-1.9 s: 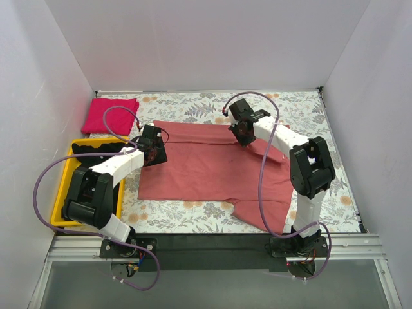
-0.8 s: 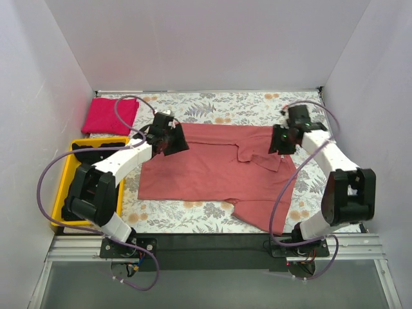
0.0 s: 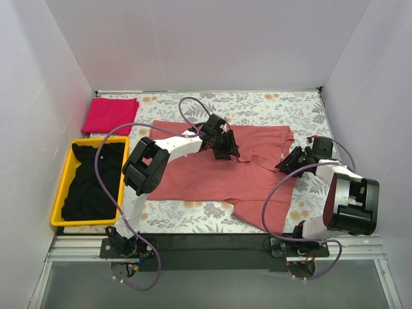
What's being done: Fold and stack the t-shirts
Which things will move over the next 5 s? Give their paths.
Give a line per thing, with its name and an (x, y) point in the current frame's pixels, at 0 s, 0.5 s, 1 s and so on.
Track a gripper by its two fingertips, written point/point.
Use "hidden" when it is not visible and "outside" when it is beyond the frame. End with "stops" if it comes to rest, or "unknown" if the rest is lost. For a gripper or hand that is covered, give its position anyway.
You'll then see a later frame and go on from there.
salmon-red t-shirt: (222, 169) (222, 169) (222, 169) (222, 169) (222, 169) (222, 169) (222, 169) (223, 168) (227, 157) (223, 153) (223, 153)
robot's left gripper: (231, 159)/(240, 156) (236, 161)/(244, 159) (239, 162)/(244, 160) (242, 161)/(243, 161) (241, 162)/(242, 161) (233, 161)/(240, 159) (171, 124)/(176, 120) (158, 132)/(161, 129) (161, 123)/(164, 120) (151, 121)/(158, 116) (142, 143)/(154, 136)
robot's right gripper: (277, 166)/(280, 169) (276, 168)/(279, 171) (276, 168)/(278, 170) (277, 167)/(277, 167) (281, 170)/(281, 170) (282, 163)/(287, 167) (284, 131)/(288, 135) (282, 126)/(286, 130) (286, 111)/(289, 115) (292, 109)/(296, 114) (285, 136)/(295, 140)

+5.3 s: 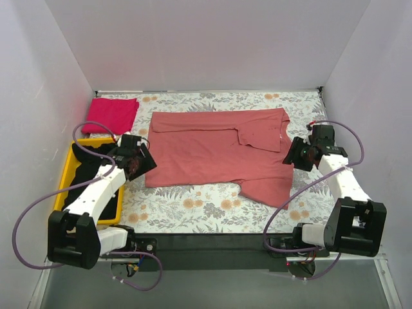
salmon-red t-shirt: (223, 153) (223, 153) (223, 153) (223, 153) (223, 153) (223, 152) (223, 146) (223, 140) (223, 138) stops
robot's left gripper: (140, 173)/(153, 166) (142, 185)/(153, 180) (143, 187)/(152, 182) (147, 185)/(148, 184) (147, 184)/(148, 184) (147, 185)/(148, 184) (146, 168)/(147, 167) (147, 156)/(148, 155) (147, 152)/(148, 151) (148, 145)/(149, 144) (148, 148)/(150, 146)
robot's right gripper: (283, 161)/(294, 166) (281, 167)/(292, 170) (281, 168)/(291, 172) (284, 174)/(294, 177) (289, 176)/(296, 179) (292, 179)/(292, 179) (295, 161)/(295, 161) (291, 152)/(291, 152) (289, 143)/(289, 143) stops

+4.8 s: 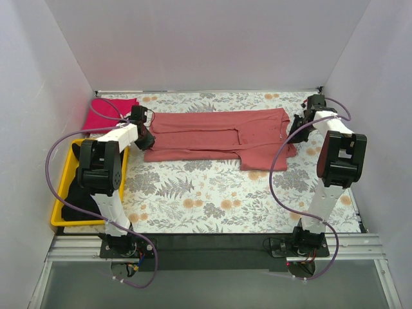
robot's left gripper: (148, 148)/(150, 146) (139, 139)/(154, 129) (152, 178)/(170, 172) (152, 175)/(169, 170) (152, 175)/(167, 170) (152, 175)/(166, 170) (151, 175)/(165, 170) (151, 176)/(165, 172) (146, 173)/(161, 166) (141, 165)/(155, 155) (144, 166)/(158, 156)
robot's right gripper: (287, 142)/(287, 142) (278, 138)/(288, 140) (267, 171)/(278, 175) (264, 166)/(274, 173) (262, 162)/(269, 170) (265, 158)/(265, 158) (260, 127)/(260, 127) (261, 114)/(261, 114) (263, 115)/(271, 122) (292, 145)/(299, 154) (287, 148)/(293, 157)

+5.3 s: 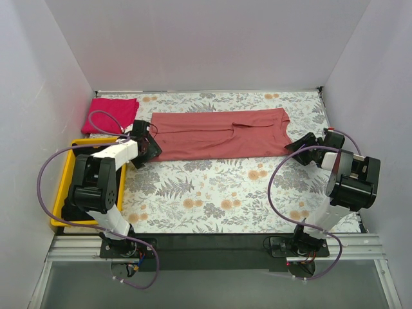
salmon-red t-shirt: (221, 135) (221, 135) (224, 140) (227, 149) (228, 152) (229, 153) stops
robot's left gripper: (143, 165)/(157, 155) (140, 164)/(152, 153) (148, 161)/(152, 157) (153, 181)/(154, 179) (144, 172)/(156, 162) (164, 159)/(176, 159) (174, 163)/(181, 166) (177, 167)/(183, 170) (178, 164)/(184, 167) stops
robot's right gripper: (286, 147)/(292, 154) (289, 153)/(289, 153) (291, 154)/(291, 154) (306, 161)/(306, 161) (312, 149)/(319, 156) (276, 132)/(286, 136) (249, 162)/(258, 163) (250, 168)/(259, 169) (250, 169)/(259, 169) (250, 172)/(259, 173) (250, 173)/(260, 174)

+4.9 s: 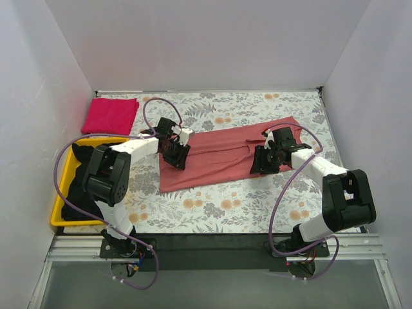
robot's left gripper: (180, 166)/(185, 169) (179, 164)/(184, 167) (182, 167)/(184, 168) (183, 165)/(184, 166) (179, 166)/(180, 167) (177, 167)/(178, 168) (176, 165)/(177, 166) (175, 164)/(176, 165) (169, 161)/(178, 163) (175, 137)/(187, 137) (175, 160)/(183, 159)
robot's right gripper: (250, 172)/(259, 173) (250, 174)/(260, 174) (250, 174)/(259, 174) (252, 177)/(261, 178) (257, 175)/(265, 176) (262, 142)/(270, 142) (258, 145)/(263, 145) (255, 129)/(261, 129) (262, 135)/(269, 136) (264, 161)/(271, 164) (261, 144)/(268, 145)

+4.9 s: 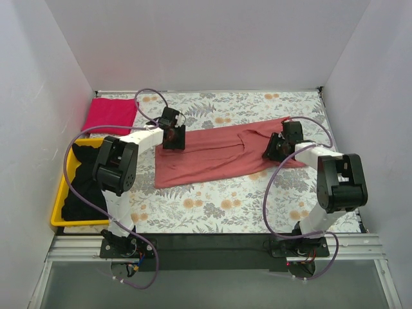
salmon-red t-shirt: (229, 153) (222, 158) (222, 158) (223, 158) (227, 163) (234, 167) stops
robot's left gripper: (175, 149)/(184, 149) (189, 202)/(198, 201) (221, 194)/(233, 195) (193, 175)/(202, 173) (196, 210)/(202, 209) (218, 210)/(226, 210) (170, 156)/(181, 151) (160, 163)/(172, 158) stops
robot's right gripper: (263, 156)/(270, 158) (251, 120)/(257, 120) (246, 125)/(253, 124) (226, 164)/(234, 163) (237, 199)/(245, 198) (250, 190)/(260, 188) (227, 148)/(235, 145) (214, 139)/(222, 135) (218, 139)/(221, 138) (222, 137)/(222, 137) (231, 134)/(231, 134)

